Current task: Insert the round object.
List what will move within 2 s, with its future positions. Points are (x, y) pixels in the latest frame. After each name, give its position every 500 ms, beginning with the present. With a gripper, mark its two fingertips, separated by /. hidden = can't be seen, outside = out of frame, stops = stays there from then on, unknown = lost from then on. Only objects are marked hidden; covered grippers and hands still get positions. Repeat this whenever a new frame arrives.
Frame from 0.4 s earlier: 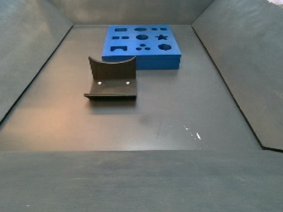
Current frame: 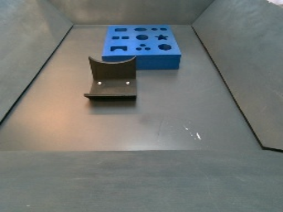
brown round peg: hidden (147, 5) (146, 15) (140, 20) (143, 25)
robot gripper: outside outside (138, 10)/(154, 10) (133, 17)/(148, 17) (136, 22)/(151, 22)

